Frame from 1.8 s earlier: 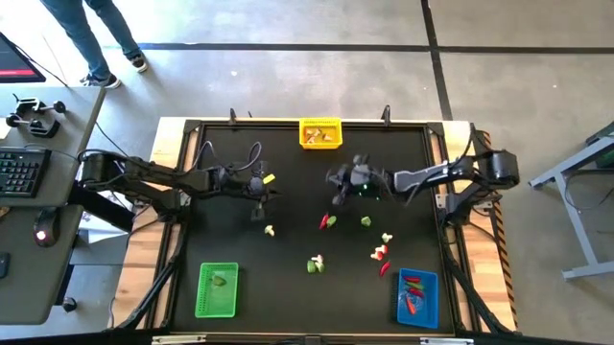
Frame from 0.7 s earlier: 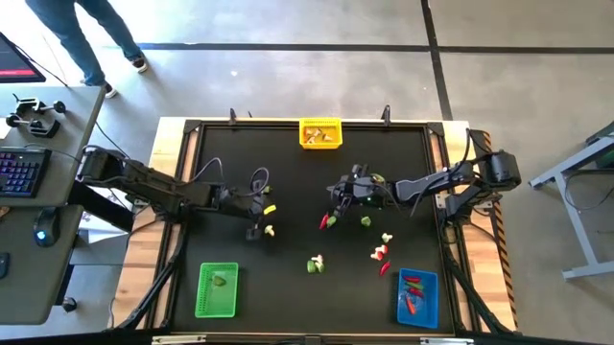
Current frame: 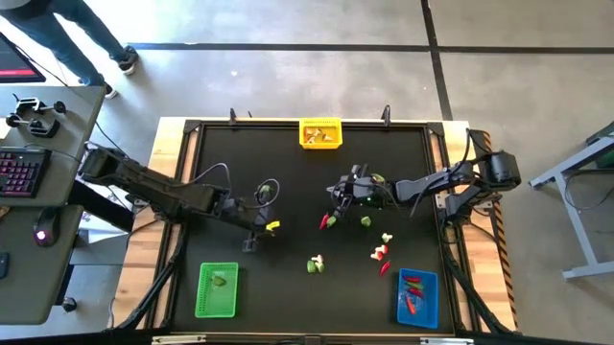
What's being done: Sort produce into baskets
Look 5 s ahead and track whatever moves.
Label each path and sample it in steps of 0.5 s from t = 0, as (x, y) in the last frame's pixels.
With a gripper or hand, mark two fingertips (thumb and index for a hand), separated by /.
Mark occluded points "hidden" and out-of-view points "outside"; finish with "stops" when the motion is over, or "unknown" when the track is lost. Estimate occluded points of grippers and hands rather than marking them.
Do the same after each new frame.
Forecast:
green pepper: (265, 189) (265, 189) (265, 189) hidden hidden (265, 189) (265, 189) (266, 189) (266, 189) (249, 218) (229, 254)
left gripper: (270, 232)/(268, 238) (268, 232)/(266, 239) (272, 224)/(270, 231) (272, 204)/(271, 213) (271, 188)/(270, 199) (268, 182)/(268, 195) (268, 181)/(268, 194) (269, 184)/(268, 194) (268, 185)/(267, 193) (252, 215)/(249, 221) (232, 252)/(226, 257)

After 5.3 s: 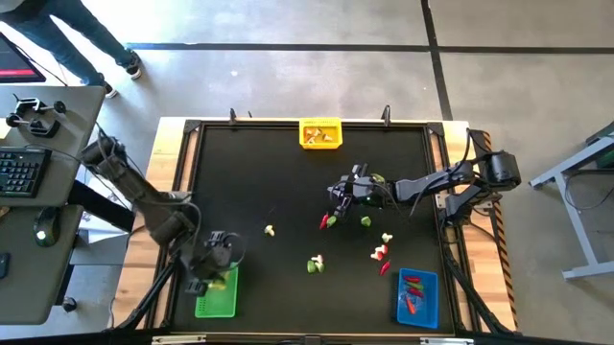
green pepper: (217, 276) hidden hidden hidden (221, 294) stops
left gripper: (221, 274)/(213, 279) (221, 287)/(214, 292) (226, 290)/(215, 298) (233, 290)/(220, 299) (272, 265)/(263, 275) (293, 225)/(289, 232) (298, 202)/(297, 205) (298, 203)/(297, 206) (297, 204)/(296, 207) (296, 205)/(296, 208) (294, 208)/(293, 212)
right gripper: (326, 188)/(326, 190) (326, 188)/(326, 190) (326, 188)/(326, 190) (326, 188)/(326, 190) (326, 188)/(326, 190) (326, 188)/(326, 190) (332, 196)/(333, 201) (330, 202)/(332, 211) (327, 208)/(330, 220) (325, 214)/(329, 230) (326, 216)/(329, 228)

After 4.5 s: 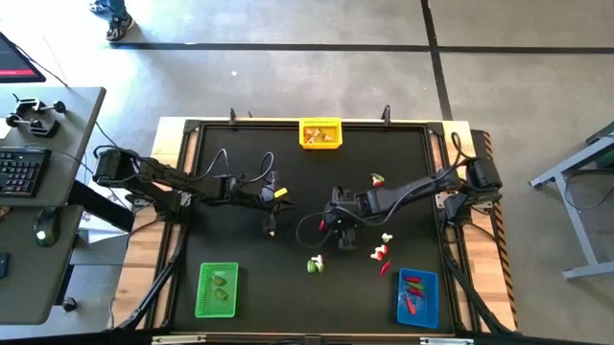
green pepper: hidden hidden hidden hidden (309, 224) (294, 235) (274, 250) (255, 264) hidden hidden hidden
left gripper: (296, 205)/(296, 208) (294, 208)/(293, 212) (294, 212)/(293, 216) (301, 216)/(299, 222) (308, 220)/(306, 228) (295, 232)/(291, 240) (277, 246)/(272, 254) (258, 260)/(252, 267) (246, 269)/(240, 275) (235, 278)/(228, 283) (225, 284)/(218, 290)
right gripper: (325, 214)/(329, 230) (326, 216)/(329, 228) (326, 218)/(328, 226) (319, 219)/(320, 227) (312, 220)/(313, 228) (310, 222)/(312, 231) (310, 224)/(312, 235) (309, 226)/(312, 239) (312, 234)/(316, 248) (315, 242)/(321, 258) (318, 249)/(324, 265)

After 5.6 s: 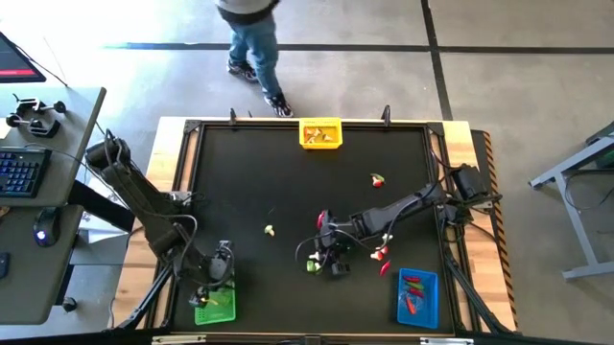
cream mushroom: (270, 230) (270, 230) (270, 230) (270, 230) hidden hidden (272, 231) (276, 227) (281, 218) (292, 197) (300, 167)
pink-capped mushroom: (315, 256) (297, 255) stops
left gripper: (224, 282)/(210, 290) (227, 276)/(213, 285) (249, 257)/(238, 269) (272, 239)/(264, 253) (272, 228)/(267, 245) (272, 226)/(269, 238) (273, 227)/(271, 234) (276, 225)/(274, 231) (281, 216)/(280, 222) (291, 194)/(290, 201) (298, 164)/(299, 171)
right gripper: (317, 255)/(321, 265) (318, 260)/(320, 265) (321, 248)/(323, 253) (324, 236)/(325, 240) (324, 236)/(325, 240) (324, 236)/(325, 240) (325, 236)/(326, 240) (327, 234)/(328, 238) (330, 229)/(331, 233) (328, 217)/(329, 220) (327, 215)/(328, 218)
hand on the left: outside (283, 70)/(277, 76) outside outside (505, 50)/(495, 55) (509, 58)/(501, 65) (495, 39)/(489, 45) (472, 5)/(467, 8) outside (418, 7)/(414, 12) (408, 3)/(403, 7)

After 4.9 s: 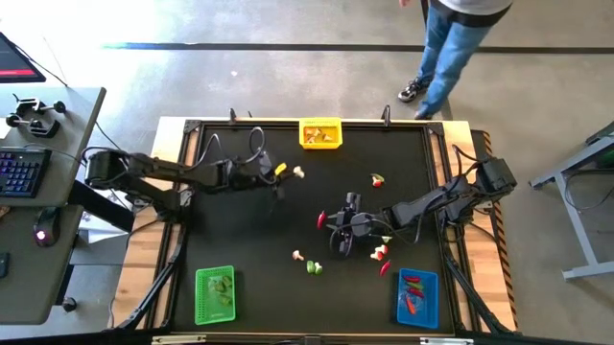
cream mushroom: (298, 172) (308, 150) (316, 132) hidden hidden (317, 132) stops
left gripper: (296, 169)/(297, 175) (306, 147)/(308, 153) (314, 129)/(316, 135) (315, 127)/(318, 135) (314, 126)/(317, 137) (310, 129)/(314, 140) (302, 154)/(303, 160) (298, 183)/(298, 186) (298, 188)/(298, 191) (299, 182)/(299, 185) (299, 183)/(299, 186)
right gripper: (327, 216)/(328, 218) (327, 215)/(328, 217) (326, 214)/(327, 217) (326, 214)/(327, 217) (326, 214)/(327, 217) (326, 213)/(327, 216) (329, 213)/(330, 217) (334, 212)/(336, 219) (342, 208)/(344, 218) (353, 199)/(356, 211) (359, 192)/(363, 204)
hand on the left: (408, 3)/(403, 7) outside outside (338, 41)/(334, 47) (311, 53)/(308, 61) (287, 61)/(285, 69) (300, 44)/(294, 51) (326, 42)/(319, 48) (338, 46)/(333, 52) (329, 43)/(324, 48) outside
hand on the right: outside outside (426, 4)/(420, 10) (384, 10)/(378, 15) (354, 6)/(347, 11) (327, 3)/(321, 8) (333, 10)/(327, 15) (354, 26)/(347, 29) (358, 27)/(351, 30) (342, 11)/(336, 15) outside

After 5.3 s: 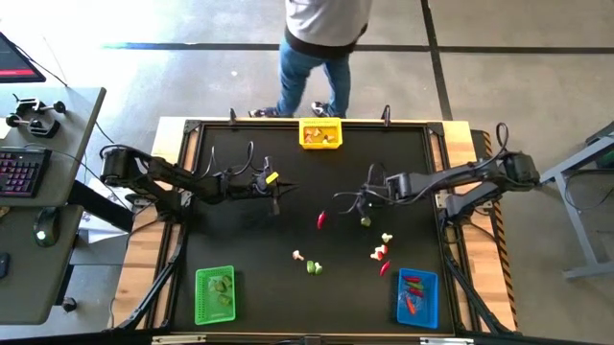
left gripper: (299, 184)/(299, 187) (299, 185)/(299, 188) (299, 193)/(299, 196) (292, 199)/(292, 202) (283, 200)/(283, 203) stops
right gripper: (363, 188)/(366, 199) (372, 174)/(372, 188) (377, 173)/(374, 185) (378, 174)/(374, 184) (377, 174)/(374, 182) (374, 171)/(372, 179) (349, 156)/(347, 163) (332, 138)/(330, 146) (332, 152)/(330, 162) (333, 184)/(333, 195) (333, 217)/(336, 228)
hand on the left: outside (243, 5)/(236, 7) (269, 14)/(265, 21) outside outside (424, 11)/(429, 9) (415, 47)/(413, 51) outside outside outside (477, 19)/(471, 28)
hand on the right: outside outside outside outside outside (429, 2)/(433, 5) (439, 7)/(442, 13) outside outside outside (479, 10)/(483, 15)

